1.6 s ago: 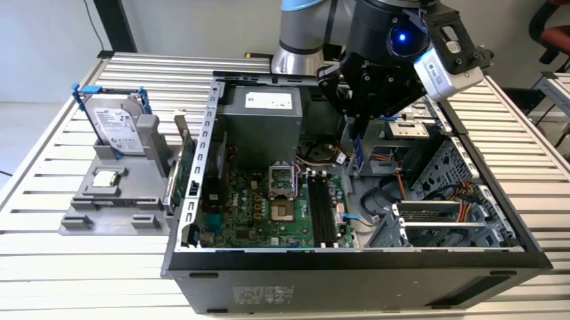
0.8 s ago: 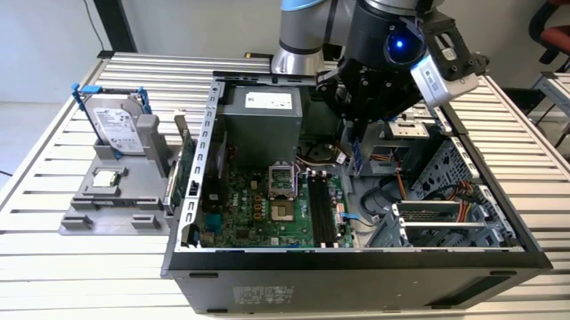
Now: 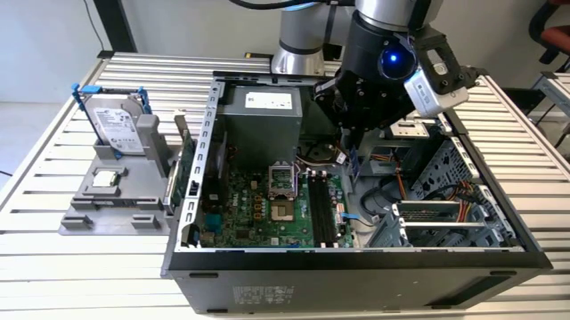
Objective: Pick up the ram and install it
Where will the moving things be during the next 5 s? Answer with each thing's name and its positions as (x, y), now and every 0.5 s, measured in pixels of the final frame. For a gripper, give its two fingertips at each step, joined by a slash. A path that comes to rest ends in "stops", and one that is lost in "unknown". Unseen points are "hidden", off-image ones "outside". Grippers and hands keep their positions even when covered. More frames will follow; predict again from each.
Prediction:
blue RAM stick: (354, 159) (353, 164) (352, 169) (350, 172) (349, 177) (347, 181) (346, 184) (343, 189) (341, 195) (339, 198) (339, 200)
gripper: (351, 144)/(351, 144) (350, 148)/(350, 148) (349, 153)/(349, 153) (347, 157)/(347, 157) (346, 161)/(346, 161) (345, 165)/(345, 165) (344, 169)/(344, 169) (342, 172)/(342, 172) (340, 181)/(340, 181) (339, 185)/(339, 185) (338, 189)/(338, 189)

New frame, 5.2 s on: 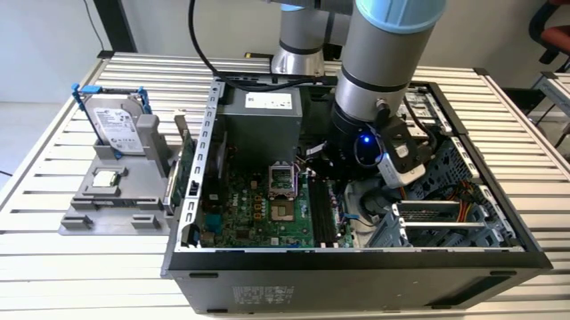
blue RAM stick: (338, 201) (338, 201) (337, 203) (337, 207) (336, 210) (335, 211) stops
gripper: (338, 190)/(338, 190) (338, 190)/(338, 190) (337, 192)/(337, 192) (336, 196)/(336, 196) (336, 200)/(336, 200) (335, 202)/(335, 202) stops

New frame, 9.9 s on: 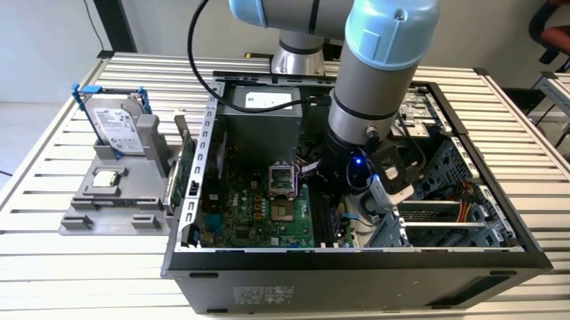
gripper: (333, 203)/(333, 203) (333, 203)/(333, 203) (332, 204)/(332, 204) (332, 204)/(332, 204) (332, 205)/(332, 205) (331, 206)/(331, 206) (331, 207)/(331, 207) (357, 203)/(308, 203) (360, 196)/(310, 197) (364, 188)/(312, 189) (366, 184)/(313, 184)

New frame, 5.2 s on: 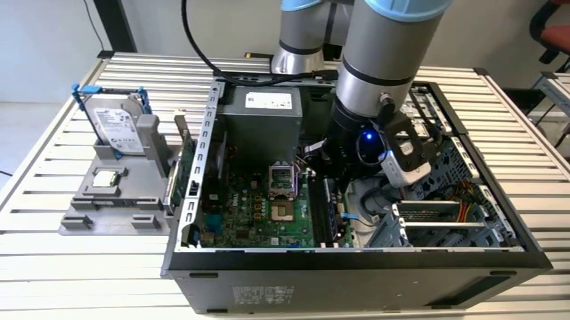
gripper: (366, 184)/(313, 184) (338, 188)/(338, 188) stops

